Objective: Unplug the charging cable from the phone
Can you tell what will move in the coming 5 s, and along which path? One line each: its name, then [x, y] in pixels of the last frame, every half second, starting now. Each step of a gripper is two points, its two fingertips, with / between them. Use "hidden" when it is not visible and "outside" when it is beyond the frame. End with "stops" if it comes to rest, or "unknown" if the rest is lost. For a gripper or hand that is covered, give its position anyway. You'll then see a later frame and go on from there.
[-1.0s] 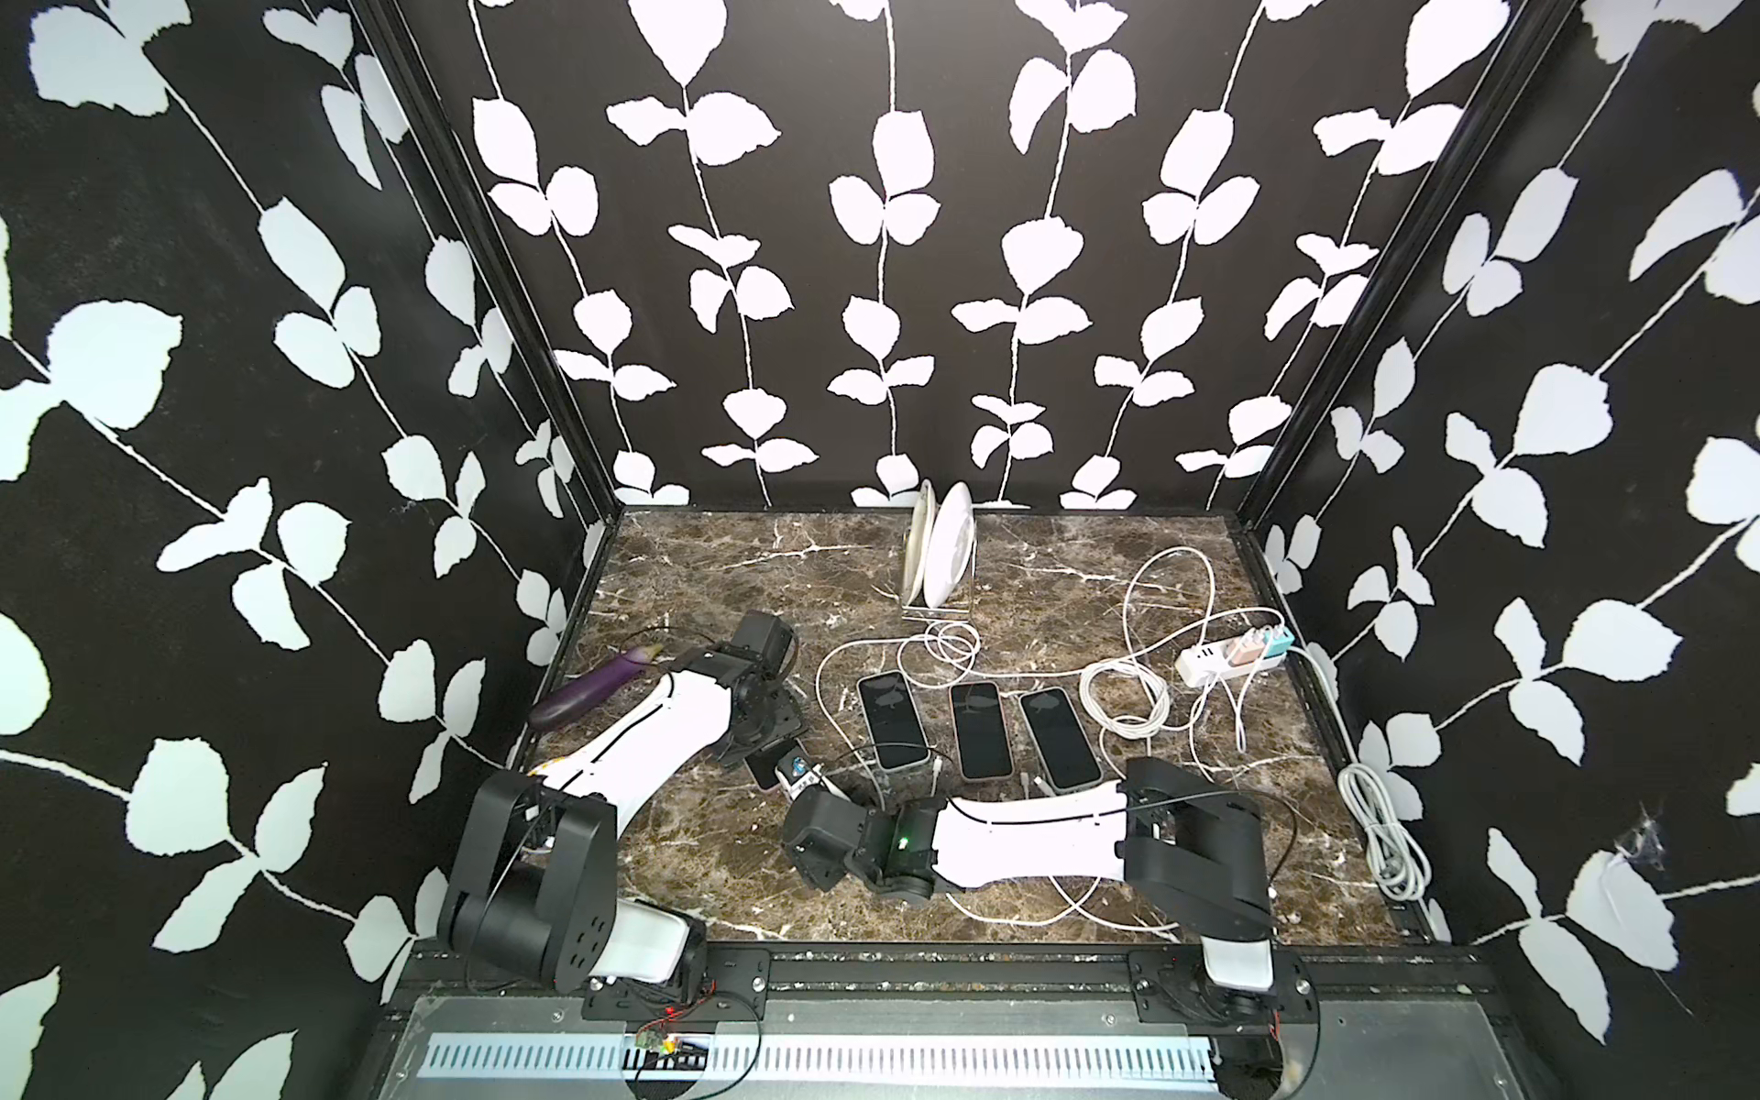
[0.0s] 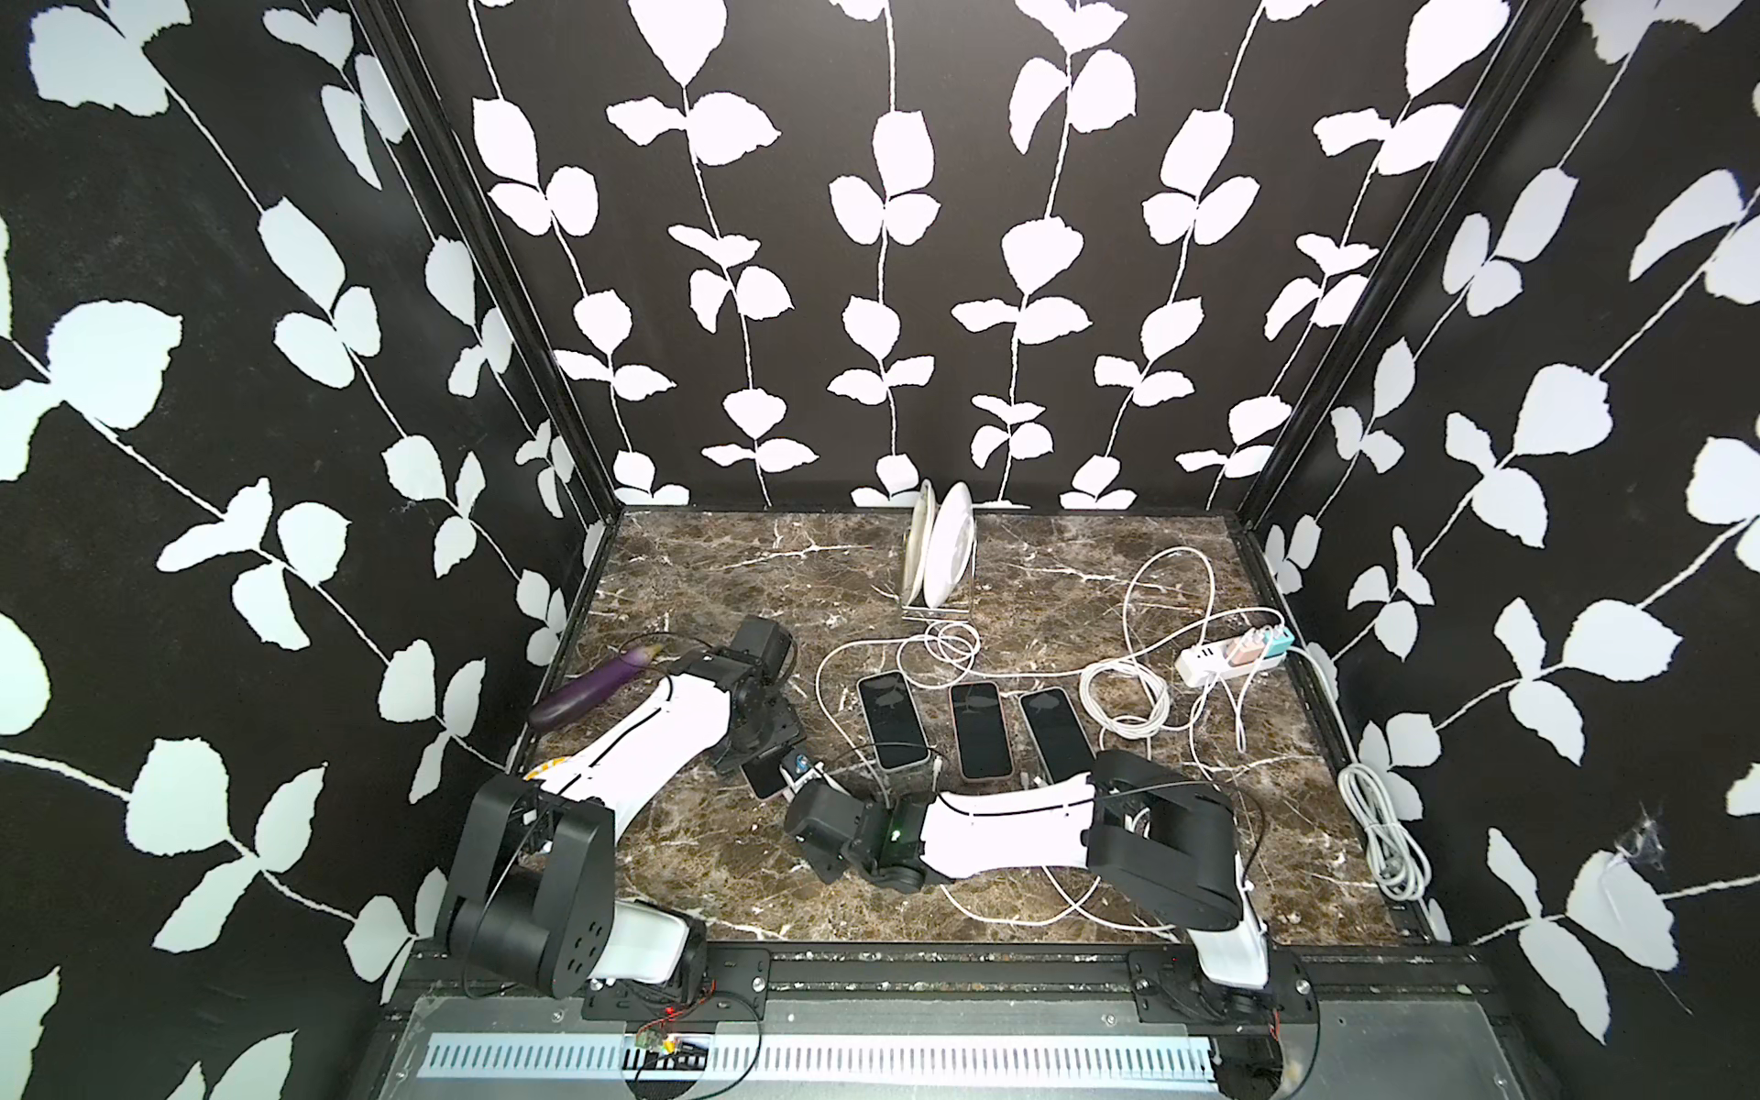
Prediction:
robot's right gripper: [808, 829]/[826, 813] [811, 825]/[827, 812] [814, 821]/[816, 820] [806, 824]/[821, 811] [802, 827]/[818, 812] [802, 823]/[810, 816] [805, 820]/[807, 818] [813, 830]/[820, 823] [809, 836]/[856, 794] [982, 743]/[1045, 728] [1064, 752]/[1131, 748]

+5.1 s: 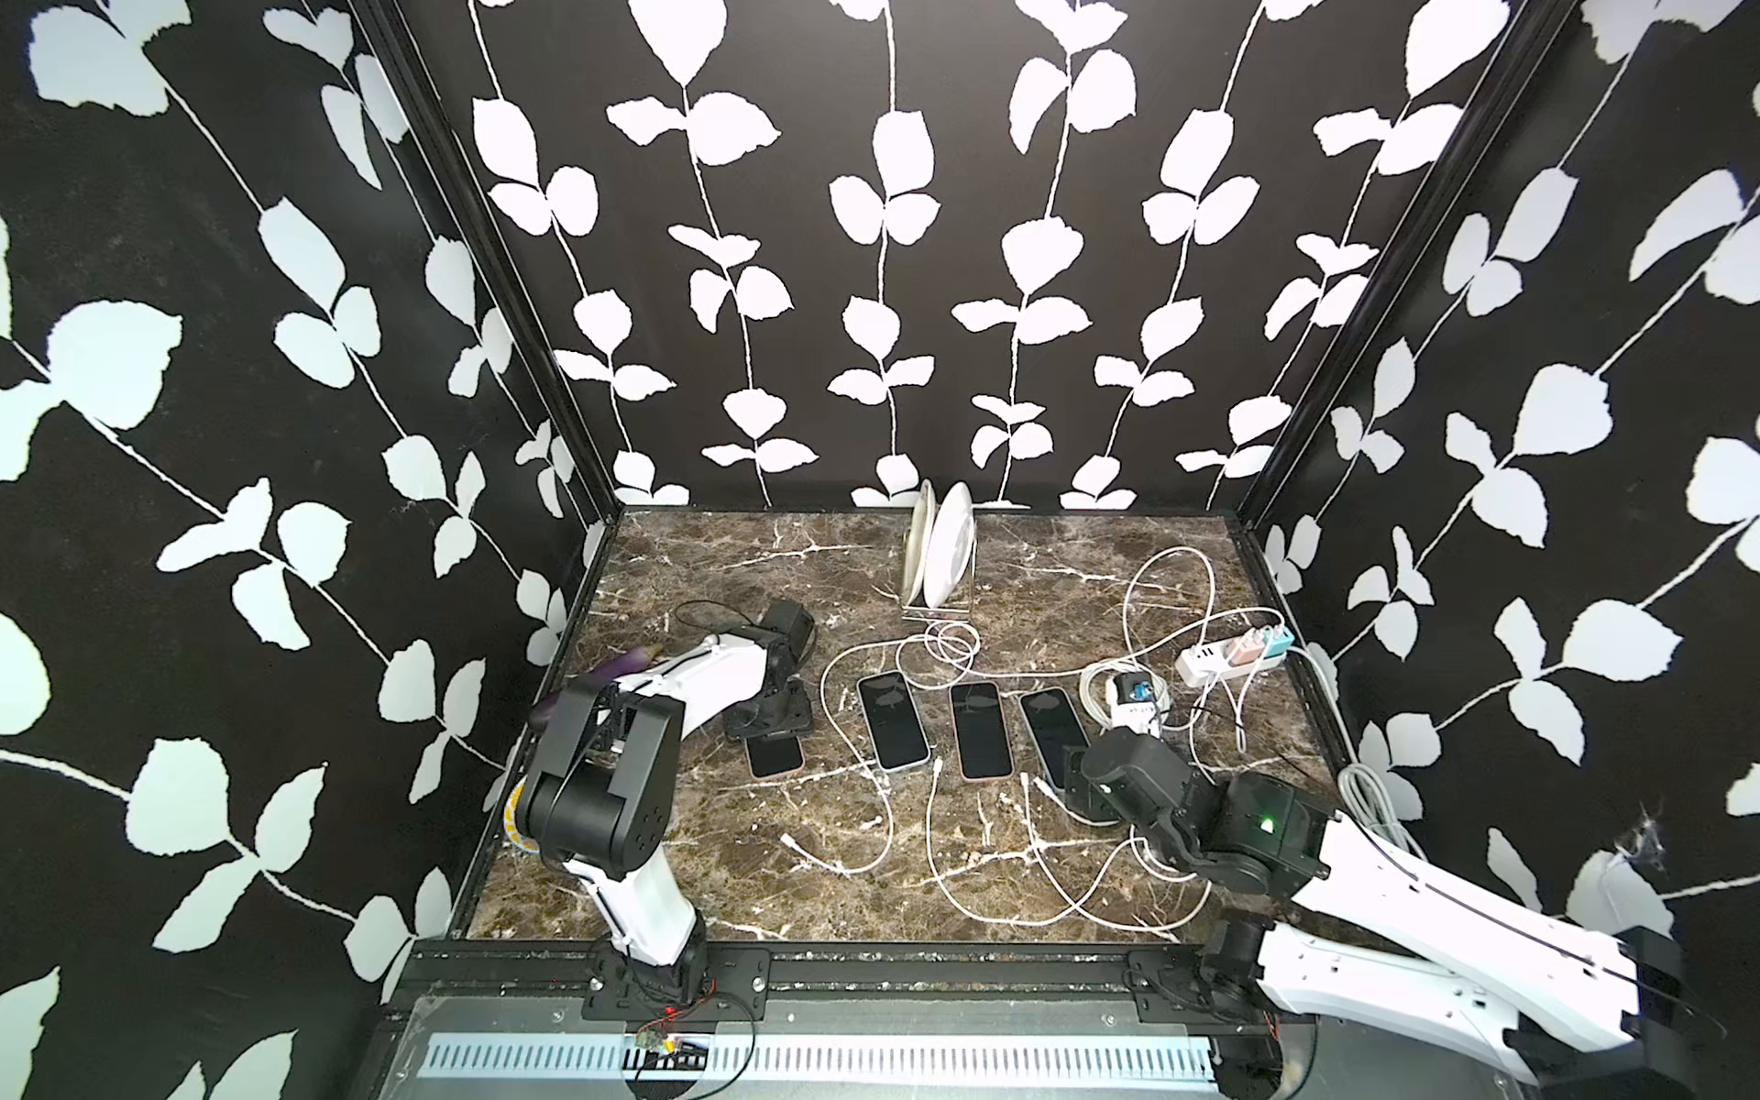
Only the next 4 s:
robot's left gripper: [748, 740]/[797, 731] [744, 743]/[810, 730] [707, 675]/[781, 664] [634, 635]/[704, 630] [582, 655]/[653, 632] [637, 650]/[705, 639] [670, 662]/[737, 661] stops
robot's right gripper: [1067, 752]/[1134, 749] [1067, 754]/[1138, 750] [1085, 726]/[1165, 727] [1179, 659]/[1260, 673] [1206, 699]/[1279, 719] [1156, 661]/[1224, 671] stops

